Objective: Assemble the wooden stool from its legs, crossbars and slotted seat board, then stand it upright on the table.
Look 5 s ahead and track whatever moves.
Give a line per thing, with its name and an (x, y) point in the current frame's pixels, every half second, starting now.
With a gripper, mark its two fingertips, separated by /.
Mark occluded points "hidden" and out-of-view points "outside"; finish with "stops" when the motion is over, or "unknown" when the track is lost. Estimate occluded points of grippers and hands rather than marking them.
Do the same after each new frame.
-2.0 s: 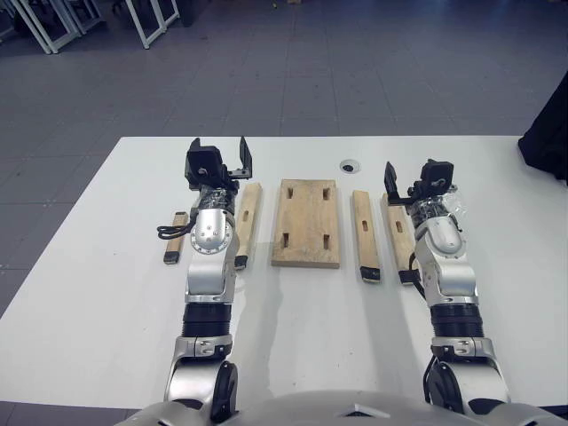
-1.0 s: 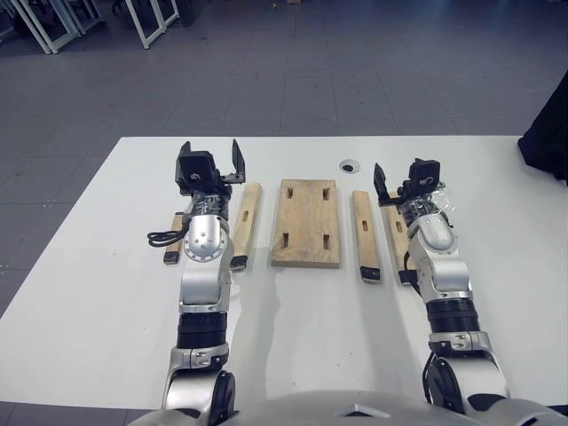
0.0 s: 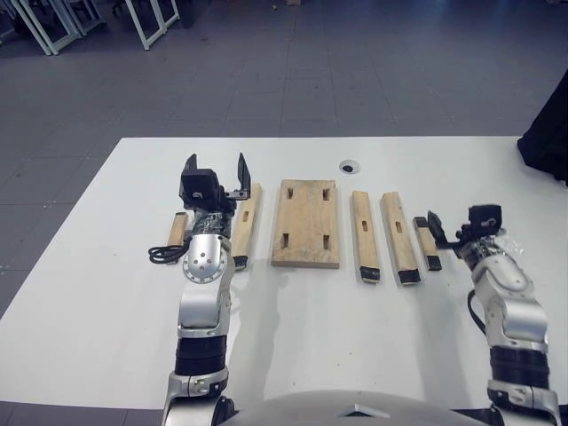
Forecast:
short wooden crossbar with black ends: (428, 243) (428, 243) (429, 243) (358, 211) (300, 187) (296, 198) (282, 189) (217, 164) (191, 200) (197, 201) (198, 203)
left gripper: (194, 154)/(241, 153) (195, 159)/(242, 158) (199, 160)/(244, 157) (239, 152)/(268, 153) (272, 150)/(287, 152) (274, 165)/(287, 162) (252, 156)/(269, 157) (186, 129)/(202, 130) (169, 168)/(180, 170) (176, 169)/(186, 170) (184, 173)/(193, 176)
right gripper: (429, 210)/(472, 208) (422, 256)/(455, 254) (426, 255)/(446, 254) (359, 225)/(375, 217) (305, 204)/(317, 191) (305, 216)/(315, 203) (310, 212)/(325, 198) (329, 201)/(358, 183) (329, 201)/(364, 182) (325, 208)/(359, 185) (338, 206)/(371, 192)

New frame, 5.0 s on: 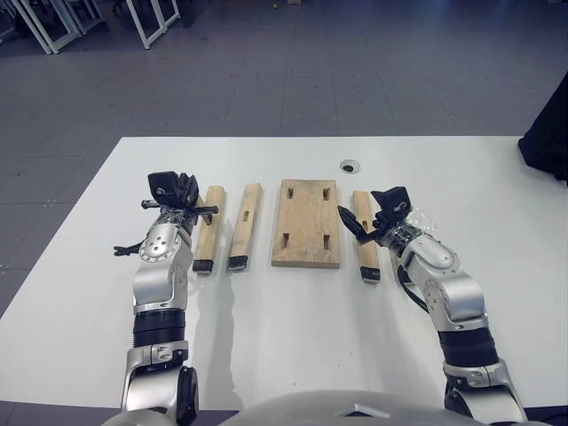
short wooden crossbar with black ends: (198, 203) (198, 213) stops
slotted wooden stool leg: (209, 229) (210, 240) (210, 247) stops
left gripper: (184, 173)/(193, 176) (189, 184)/(199, 186) (193, 190)/(205, 192) (186, 179)/(204, 180) (169, 154)/(187, 153) (157, 131)/(175, 130) (182, 139)/(198, 138) (151, 79)/(172, 79) (194, 203)/(224, 204) (192, 241)/(223, 242) (194, 254)/(224, 255)
right gripper: (338, 206)/(371, 192) (338, 207)/(371, 192) (336, 209)/(369, 192) (333, 207)/(366, 189) (328, 206)/(361, 187) (327, 207)/(359, 187) (327, 208)/(360, 188) (330, 208)/(363, 190) (334, 214)/(368, 196) (332, 222)/(365, 204) (330, 223)/(364, 205)

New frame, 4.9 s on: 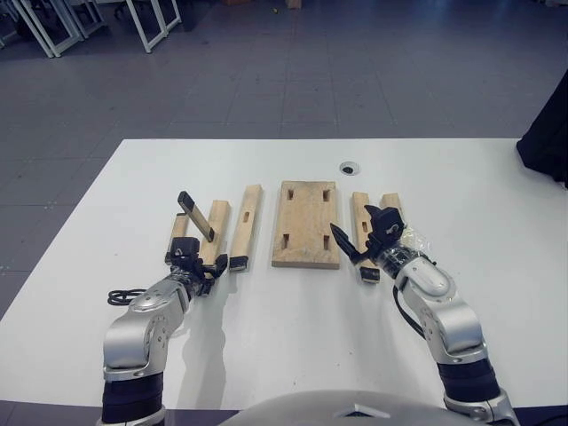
short wooden crossbar with black ends: (195, 215) (195, 215) (176, 179) (229, 166) (258, 179) (262, 189) (264, 192) (272, 189) (331, 131) (313, 164) (304, 199)
slotted wooden stool leg: (210, 247) (210, 247) (206, 208) (286, 197) (311, 217) (310, 228) (311, 232) (320, 225) (381, 153) (355, 177) (349, 210)
left gripper: (194, 253)/(225, 255) (192, 256)/(217, 258) (192, 224)/(217, 220) (256, 229)/(273, 238) (277, 244)/(290, 258) (277, 251)/(289, 265) (279, 254)/(291, 268) (286, 243)/(284, 256) (278, 217)/(296, 234) (291, 244)/(302, 264) (287, 249)/(299, 271)
right gripper: (330, 223)/(364, 205) (329, 223)/(363, 205) (331, 216)/(365, 198) (359, 157)/(359, 162) (335, 177)/(328, 179) (328, 181)/(325, 184) (328, 180)/(326, 182) (335, 180)/(333, 178) (378, 128)/(389, 116) (341, 169)/(354, 149) (335, 207)/(342, 183)

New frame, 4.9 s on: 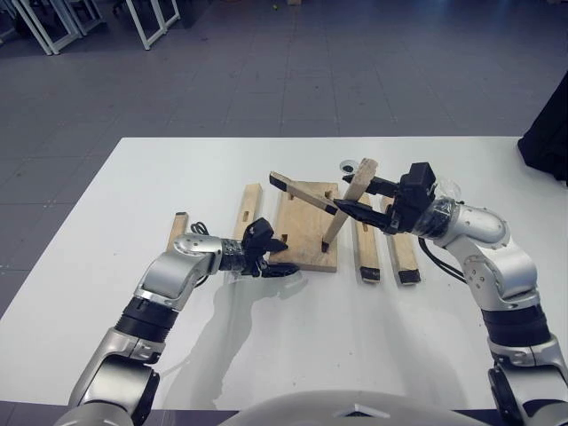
short wooden crossbar with black ends: (304, 193) (300, 222) (296, 266) (304, 250) (311, 231) (316, 203) (309, 195) (302, 187) (299, 187) (300, 199) (302, 211)
slotted wooden stool leg: (349, 205) (349, 228) (353, 265) (359, 248) (365, 229) (369, 205) (358, 198) (347, 190) (341, 190) (344, 200) (348, 210)
wooden seat board with four slots: (305, 226) (304, 237) (302, 272) (316, 261) (328, 250) (328, 243) (316, 248) (305, 252) (299, 261) (302, 277) (304, 293)
slotted wooden stool leg: (366, 236) (366, 236) (366, 236) (366, 236) (367, 235) (367, 233) (359, 238) (351, 242) (346, 245) stops
left gripper: (288, 247)/(300, 268) (283, 260)/(294, 283) (280, 257)/(293, 283) (282, 260)/(294, 285) (285, 261)/(296, 286) (290, 258)/(300, 284) (291, 256)/(301, 281) (292, 254)/(303, 279) (291, 254)/(303, 279) (290, 255)/(302, 281) (288, 257)/(301, 283)
right gripper: (334, 201)/(343, 178) (338, 231)/(342, 206) (343, 272)/(341, 243) (343, 251)/(344, 223) (346, 227)/(349, 201) (352, 197)/(357, 172) (341, 190)/(348, 167) (330, 184)/(338, 163) (326, 184)/(333, 164) (333, 194)/(336, 175) (339, 204)/(339, 187)

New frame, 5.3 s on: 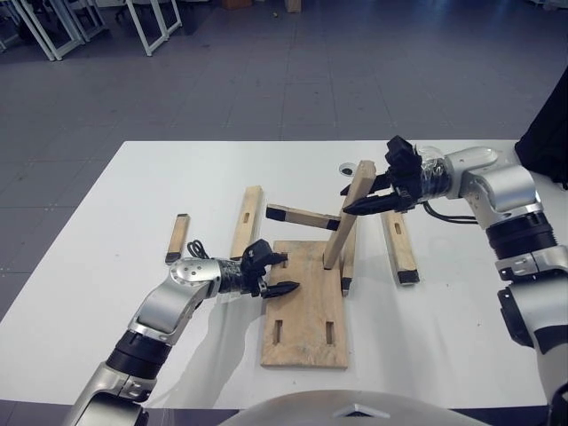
slotted wooden stool leg: (350, 216) (348, 206) stops
wooden seat board with four slots: (305, 303) (314, 299) stops
slotted wooden stool leg: (349, 247) (353, 246) (355, 246) (354, 246) (355, 246) (355, 246) (364, 244) (366, 244) (364, 246) (362, 248) (361, 249)
left gripper: (288, 257)/(300, 284) (290, 255)/(303, 283) (291, 255)/(303, 283) (290, 256)/(303, 283) (288, 254)/(303, 280) (284, 251)/(302, 274) stops
right gripper: (343, 209)/(341, 193) (348, 164)/(354, 142) (332, 131)/(347, 103) (337, 81)/(362, 65) (380, 59)/(408, 61) (355, 206)/(380, 194) (363, 234)/(387, 220) (366, 229)/(390, 215) (369, 235)/(393, 220) (372, 244)/(396, 227) (377, 247)/(404, 233)

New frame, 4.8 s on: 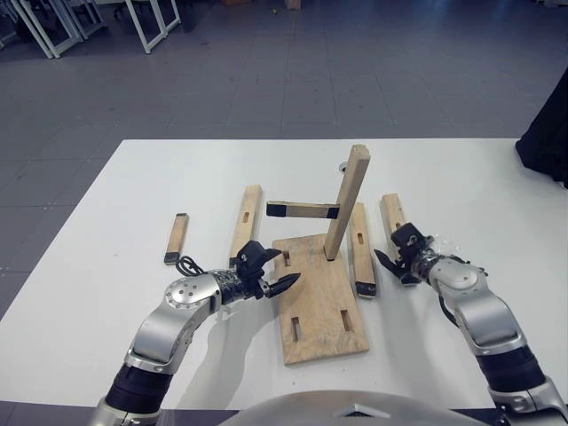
slotted wooden stool leg: (400, 238) (400, 240) (402, 238) (406, 225) (414, 115) (303, 236) (299, 238) (284, 232) (240, 206) (252, 205) (257, 207)
left gripper: (282, 252)/(301, 273) (279, 248)/(299, 271) (278, 246)/(298, 268) (272, 239)/(294, 257) (272, 225)/(291, 241) (270, 208)/(284, 217) (288, 213)/(295, 223) (291, 212)/(293, 223) (249, 192)/(254, 201) (260, 193)/(267, 206) (268, 193)/(273, 212)
right gripper: (375, 249)/(398, 231) (381, 246)/(411, 236) (392, 250)/(417, 243) (399, 240)/(423, 236) (414, 200)/(432, 204) (331, 283)/(339, 259) (327, 283)/(335, 260) (323, 286)/(332, 264) (324, 305)/(330, 280) (327, 310)/(331, 284) (327, 311)/(329, 284)

